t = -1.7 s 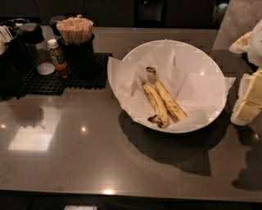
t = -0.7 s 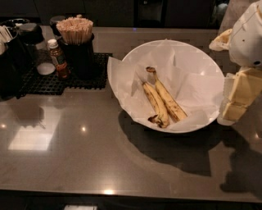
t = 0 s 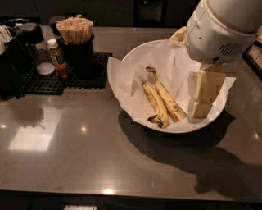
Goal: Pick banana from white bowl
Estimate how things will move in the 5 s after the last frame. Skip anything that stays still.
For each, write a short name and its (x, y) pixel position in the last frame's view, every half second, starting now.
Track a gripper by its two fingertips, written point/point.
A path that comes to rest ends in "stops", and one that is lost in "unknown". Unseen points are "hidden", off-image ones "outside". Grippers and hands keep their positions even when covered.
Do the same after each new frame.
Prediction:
robot gripper: (195, 121)/(170, 43) (183, 105)/(162, 38) (175, 94)/(164, 34) (169, 89)/(169, 33) (162, 90)/(170, 35) (148, 87)/(178, 38) (144, 86)/(178, 39) (147, 89)/(181, 42) (153, 93)/(187, 48) (158, 95)/(190, 54) (160, 97)/(187, 63)

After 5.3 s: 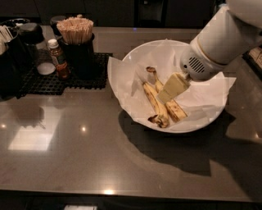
robot gripper: (160, 100)/(185, 68) (162, 106)/(186, 74) (165, 107)/(189, 75) (167, 110)/(191, 78) (170, 116)/(193, 84) (171, 120)/(194, 87) (168, 122)/(190, 89) (163, 122)/(184, 90) (164, 122)/(181, 95) (166, 121)/(178, 102) (168, 119)/(176, 108)

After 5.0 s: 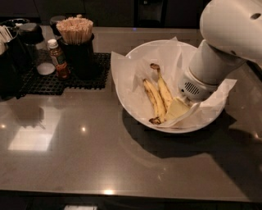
long-stemmed yellow banana: (166, 95) (164, 94) (161, 92) (159, 91) (156, 88) (155, 105) (154, 111) stops
brown-streaked yellow banana: (156, 102) (156, 105) (157, 108) stops
white paper liner: (170, 87) (167, 89) (164, 90) (164, 91) (165, 90) stops
robot gripper: (168, 119)/(176, 108) (169, 110)/(176, 101) (170, 100)/(176, 94) (167, 96)/(172, 89) (159, 90)/(164, 83) (151, 82)/(155, 76) (148, 80)/(151, 75) (149, 80)/(152, 75) (149, 80)/(152, 75) (141, 99)/(160, 57) (136, 111)/(169, 46)

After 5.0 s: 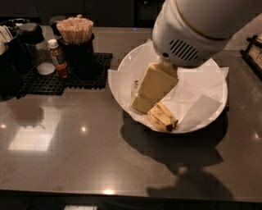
robot gripper: (136, 111)/(169, 46) (136, 111)/(169, 46) (136, 111)/(169, 46) (136, 111)/(169, 46) (137, 112)/(168, 49) (137, 115)/(168, 54) (137, 117)/(167, 58) (147, 126)/(172, 78) (151, 132)/(173, 91) (153, 134)/(174, 96) (156, 139)/(177, 103)

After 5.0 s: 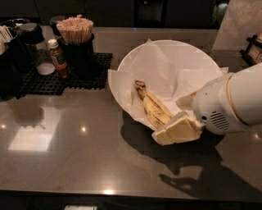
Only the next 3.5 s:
long-stemmed yellow banana: (154, 111) (154, 111) (154, 110) (154, 104) (159, 95) (168, 83) (178, 69) (186, 49)
robot gripper: (156, 139)/(177, 103) (160, 132)/(173, 111) (160, 128)/(170, 112) (159, 116)/(170, 102) (160, 99)/(171, 83) (165, 81)/(178, 62) (179, 64)/(194, 43) (190, 43)/(209, 20)

